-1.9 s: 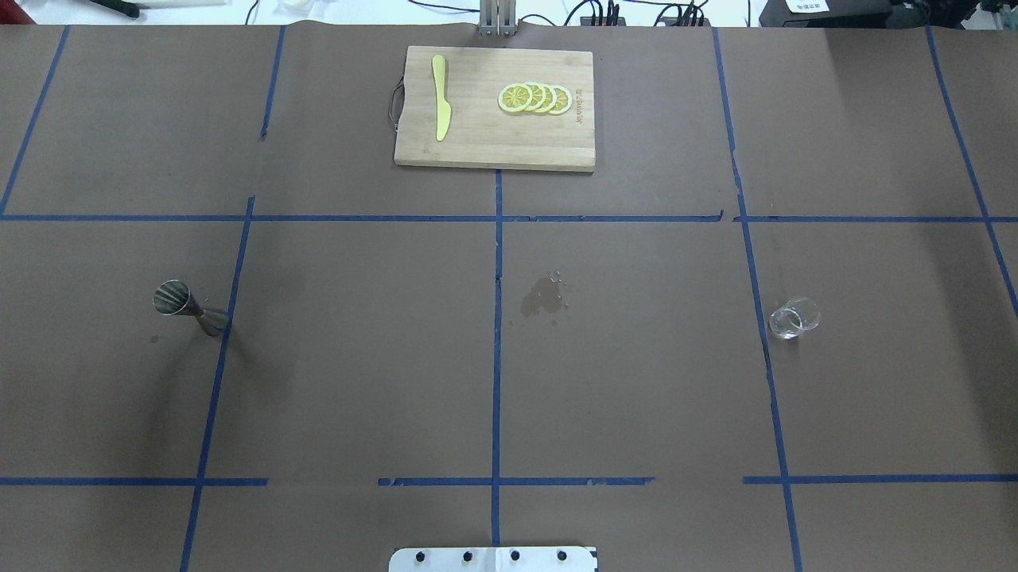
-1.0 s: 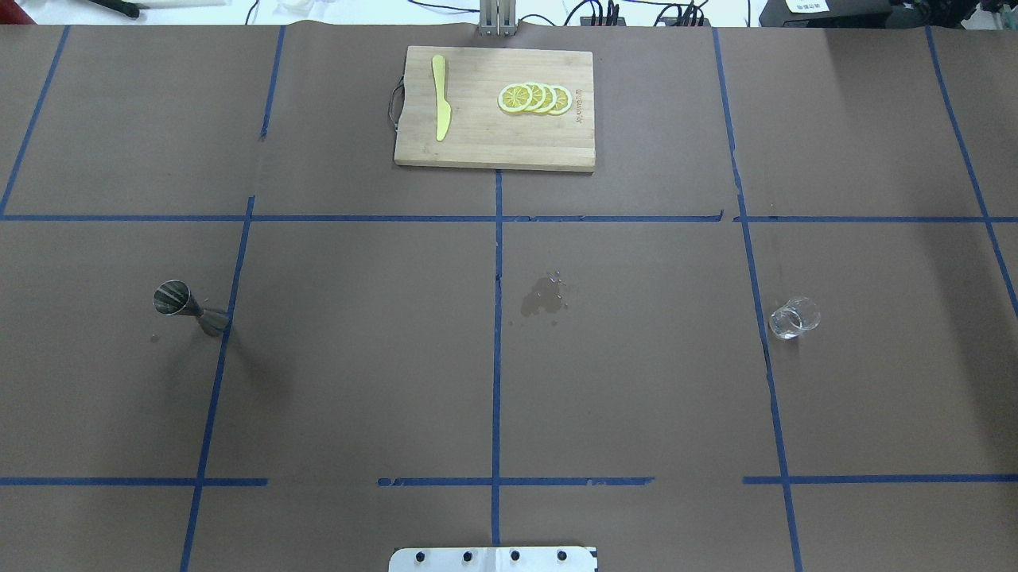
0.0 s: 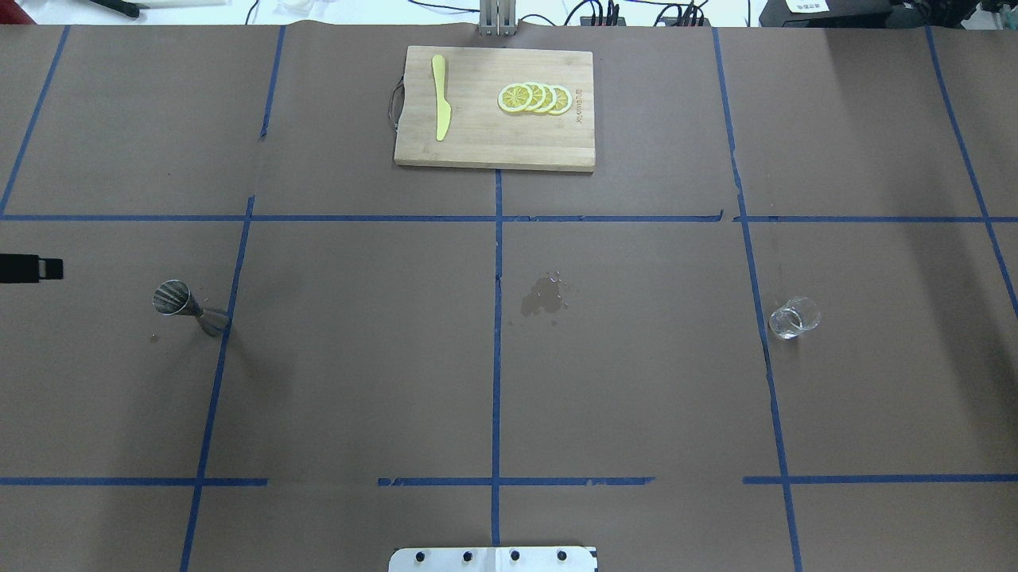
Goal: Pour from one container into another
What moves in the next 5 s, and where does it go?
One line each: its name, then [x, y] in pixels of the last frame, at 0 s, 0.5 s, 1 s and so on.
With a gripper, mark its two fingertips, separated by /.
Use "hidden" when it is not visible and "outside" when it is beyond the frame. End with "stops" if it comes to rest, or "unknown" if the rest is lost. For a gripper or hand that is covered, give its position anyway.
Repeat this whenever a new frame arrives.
steel double-cone jigger: [191, 308] [191, 308] [191, 308] [191, 308] [191, 308] [191, 308] [191, 308] [191, 308] [191, 308] [190, 298] [188, 283]
robot's left gripper: [54, 298]/[119, 297] [123, 366]/[189, 359] [153, 366]/[221, 351] [167, 348]/[233, 330] [141, 330]/[206, 313] [159, 329]/[219, 314] [165, 324]/[222, 312] [170, 318]/[225, 306] [170, 310]/[223, 298] [185, 303]/[230, 293] [196, 280]/[210, 276]

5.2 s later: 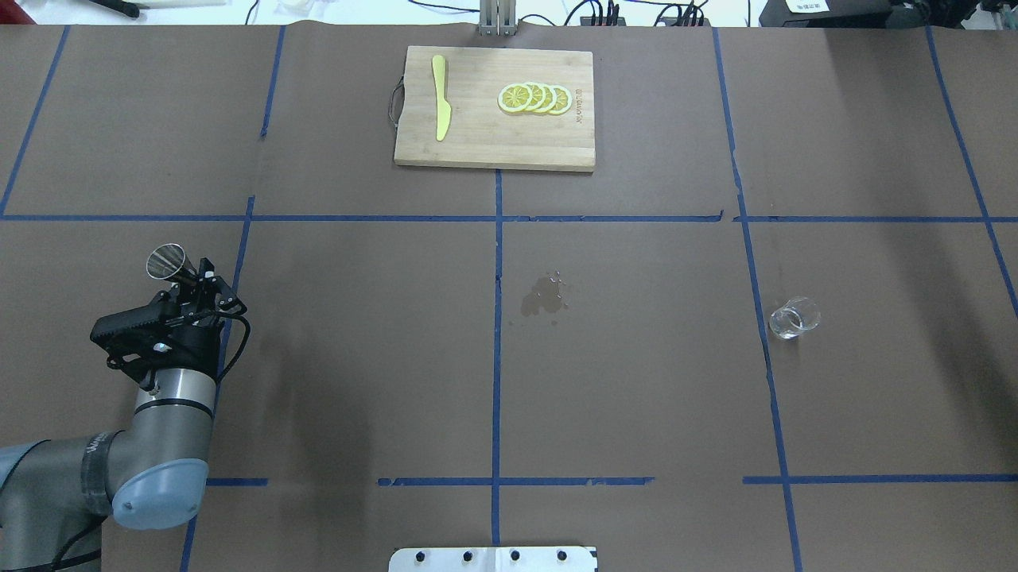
steel double-cone jigger: [188, 276] [202, 260] [234, 242] [279, 232] [323, 233] [366, 233] [384, 236] stops
robot's left gripper: [200, 266]/[214, 263] [224, 246]/[238, 245] [245, 234]/[259, 235] [310, 226]/[323, 230] [361, 212]/[374, 217] [390, 233]/[402, 240] [400, 237]/[413, 244] stops
robot's right gripper: outside [970, 168]/outside [867, 208]/[939, 215] [835, 251]/[902, 254] [808, 265]/[874, 265] [800, 286]/[867, 280] [795, 311]/[861, 305] [793, 324]/[855, 318] [781, 329]/[842, 321] [766, 332]/[826, 323] [769, 333]/[828, 324]

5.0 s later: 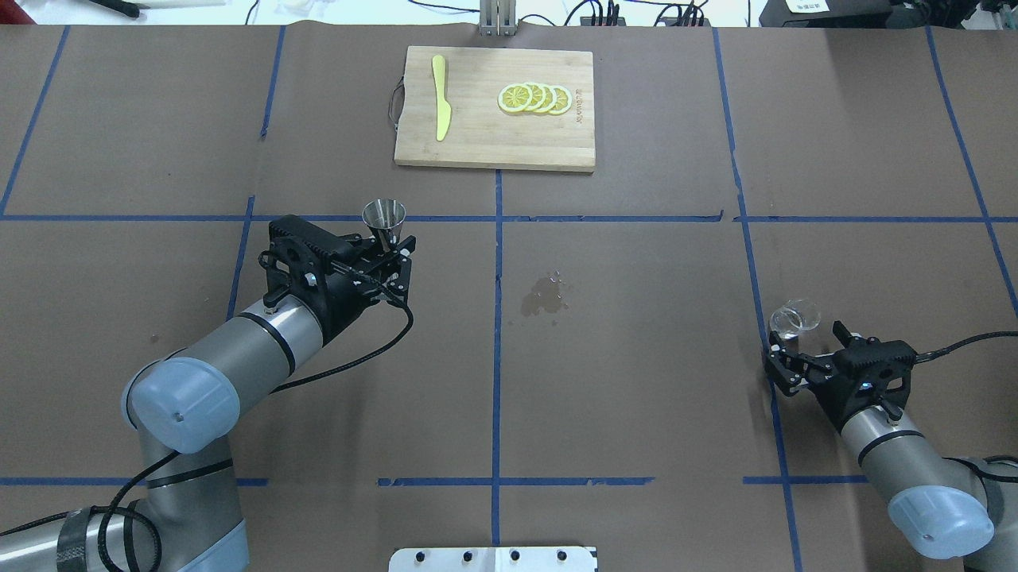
steel double-cone jigger: [390, 237] [389, 237] [389, 238] [388, 238] [388, 238] [389, 239] [407, 242] [440, 247] [472, 251] [484, 256] [507, 264]
small clear glass beaker: [794, 318] [794, 318] [794, 318] [794, 318] [792, 317] [790, 310] [777, 281] [752, 245] [727, 208] [682, 184] hidden
robot's left gripper: [403, 237]/[415, 243] [402, 237]/[415, 243] [402, 238]/[415, 244] [402, 238]/[415, 245] [402, 239]/[415, 245] [402, 239]/[414, 245] [409, 239]/[422, 246] [444, 244]/[456, 251] [478, 251]/[490, 258] [490, 254]/[501, 260] [511, 267]/[523, 273]
robot's right gripper: [770, 334]/[828, 325] [755, 323]/[813, 314] [761, 315]/[819, 306] [758, 313]/[816, 305] [754, 308]/[800, 302] [758, 301]/[788, 296] [757, 276]/[786, 269] [738, 237]/[769, 224] [695, 208]/[726, 189] [650, 186]/[683, 162] [630, 178]/[661, 151]

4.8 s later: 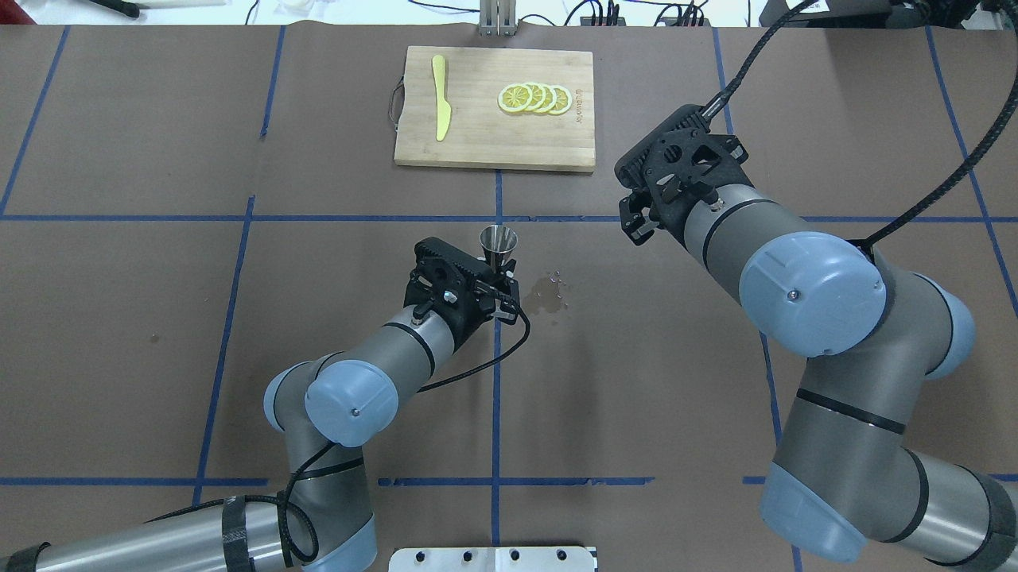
steel double-cone jigger: [498, 261] [524, 271] [533, 272] [540, 272] [546, 272] [544, 272] [544, 272] [544, 272] [544, 272] [544, 272] hidden
robot's left gripper: [503, 260]/[515, 267] [528, 274]/[540, 280] [543, 274]/[555, 281] stops
robot's right gripper: [633, 179]/[664, 152] [625, 180]/[653, 151] [596, 189]/[623, 159] [581, 188]/[604, 156] [575, 198]/[594, 165] [575, 199]/[591, 165] [570, 202]/[583, 168] [570, 198]/[582, 163] stops

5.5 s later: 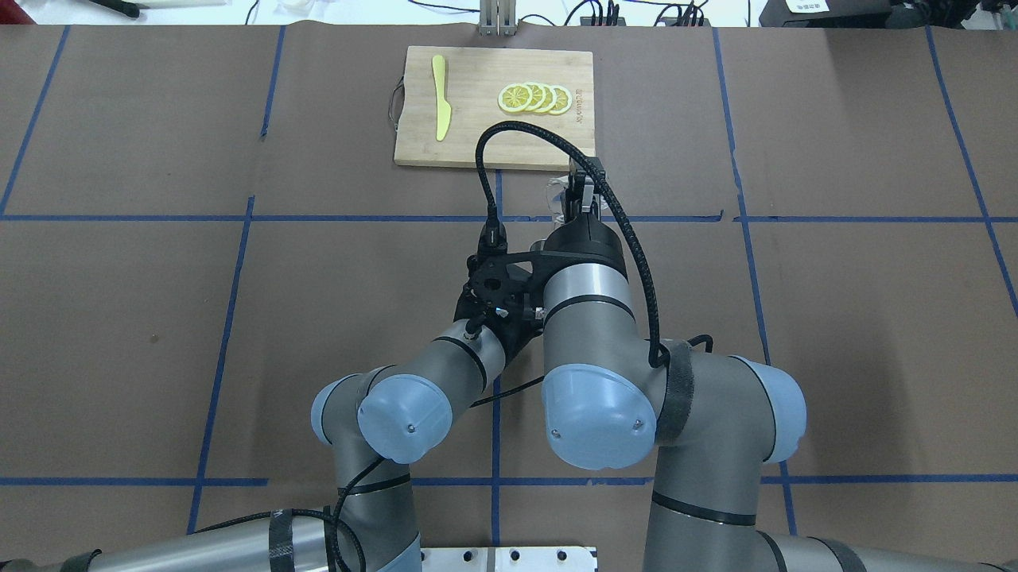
steel double-cone jigger: hidden hidden hidden hidden [541, 273] [541, 273] [542, 269] [493, 243] [399, 218] [290, 209] [204, 219]
small clear glass beaker: [576, 197] [576, 196] [576, 196] [570, 194] [564, 192] [588, 181] [618, 172] [670, 158] [725, 175] [774, 194] [810, 209]
robot's left gripper: [549, 275]/[561, 282] [548, 276]/[560, 282] [548, 276]/[561, 282] [548, 276]/[560, 283] [547, 276]/[559, 283] [546, 276]/[558, 282] [545, 271]/[558, 277] [507, 249]/[519, 254] [412, 217]/[425, 219] [287, 200]/[301, 200] [203, 208]/[218, 207]
robot's right gripper: [571, 194]/[576, 160] [571, 192]/[576, 156] [568, 192]/[573, 157] [561, 191]/[572, 157] [561, 192]/[579, 159] [580, 181]/[608, 152] [602, 169]/[639, 152] [648, 152]/[686, 145] [695, 170]/[730, 174] [746, 189]/[779, 196] [780, 203]/[813, 207]

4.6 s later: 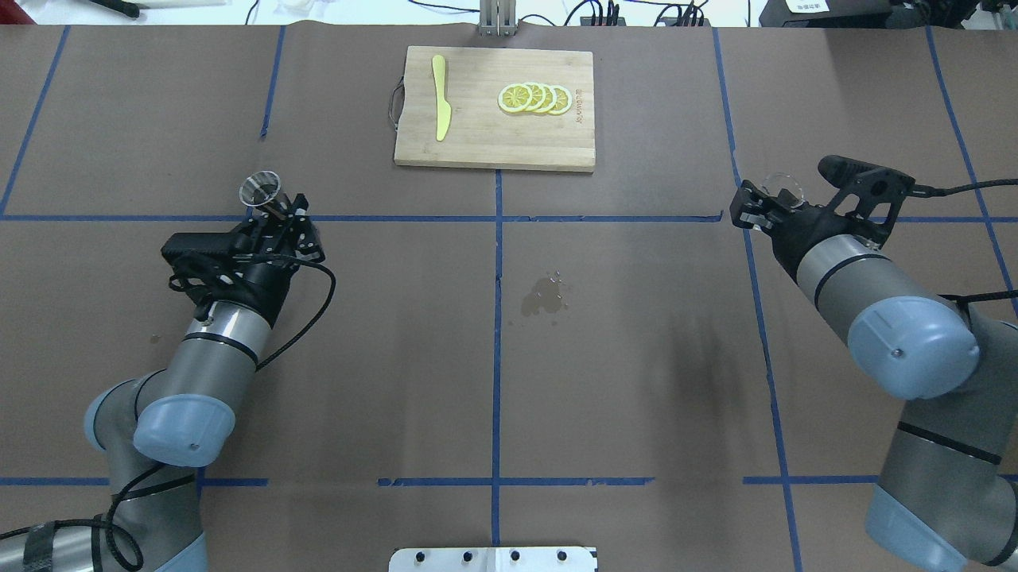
steel double-cone jigger: [278, 208] [200, 221] [169, 240] [161, 256] [168, 268] [171, 273] stops
small clear glass beaker: [779, 195] [811, 210] [819, 216] [819, 216] [819, 218] [821, 219] [826, 223] [822, 233] [817, 243] [818, 252] [819, 257]
robot's left gripper: [275, 200]/[289, 200] [199, 210]/[214, 209] [175, 226]/[189, 225] [165, 241]/[179, 240] [177, 256]/[190, 255] [181, 260]/[194, 258] [181, 262]/[198, 261] [175, 267]/[207, 264] [161, 280]/[220, 277] [144, 296]/[204, 299] [158, 322]/[216, 327]
robot's right gripper: [751, 191]/[784, 198] [782, 204]/[814, 208] [784, 208]/[816, 209] [783, 210]/[815, 212] [783, 211]/[815, 212] [786, 211]/[819, 212] [792, 214]/[825, 214] [794, 223]/[827, 222] [786, 233]/[819, 232] [787, 243]/[819, 242] [789, 247]/[821, 246]

